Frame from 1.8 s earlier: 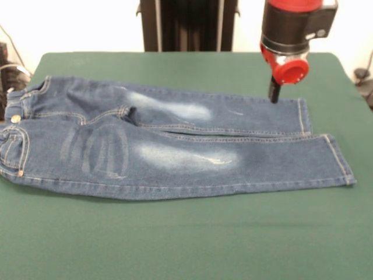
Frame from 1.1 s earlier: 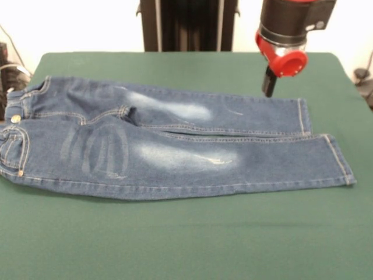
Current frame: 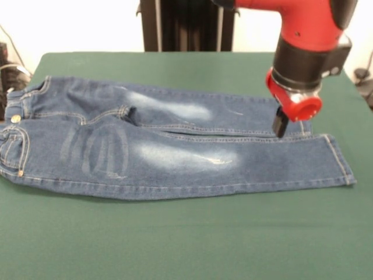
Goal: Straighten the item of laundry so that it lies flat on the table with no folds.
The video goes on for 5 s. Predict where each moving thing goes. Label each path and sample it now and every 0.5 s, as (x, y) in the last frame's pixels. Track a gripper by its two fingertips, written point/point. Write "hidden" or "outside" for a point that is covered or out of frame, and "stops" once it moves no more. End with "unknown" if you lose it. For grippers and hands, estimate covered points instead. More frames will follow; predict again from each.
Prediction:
gripper: (274, 136)/(274, 136) (297, 149)/(297, 149) (310, 131)/(310, 131) (300, 112)/(300, 112) (281, 113)/(281, 113) (266, 104)/(266, 104) (260, 107)/(260, 107) (258, 114)/(258, 114) (270, 116)/(270, 116) (305, 116)/(305, 116) (331, 113)/(331, 113)

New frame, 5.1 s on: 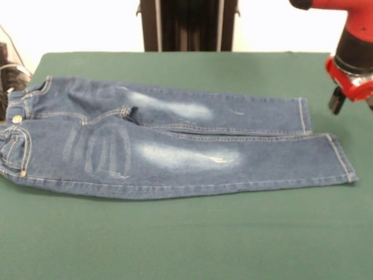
gripper: (329, 113)/(329, 113) (293, 117)/(293, 117) (264, 116)/(264, 116) (260, 116)/(260, 116) (253, 116)/(253, 116) (241, 120)/(241, 120) (241, 121)/(241, 121) (242, 121)/(242, 121) (243, 121)/(243, 121) (245, 122)/(245, 122) (247, 123)/(247, 123)

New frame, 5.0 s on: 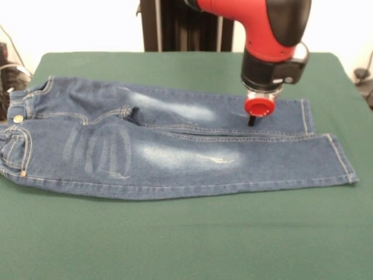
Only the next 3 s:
blue jeans: (167, 142) (168, 142) (168, 142) (174, 143) stops
gripper: (247, 123)/(247, 123) (248, 123)/(248, 123) (253, 125)/(253, 125) (270, 131)/(270, 131) (275, 131)/(275, 131) (273, 127)/(273, 127) (289, 122)/(289, 122)

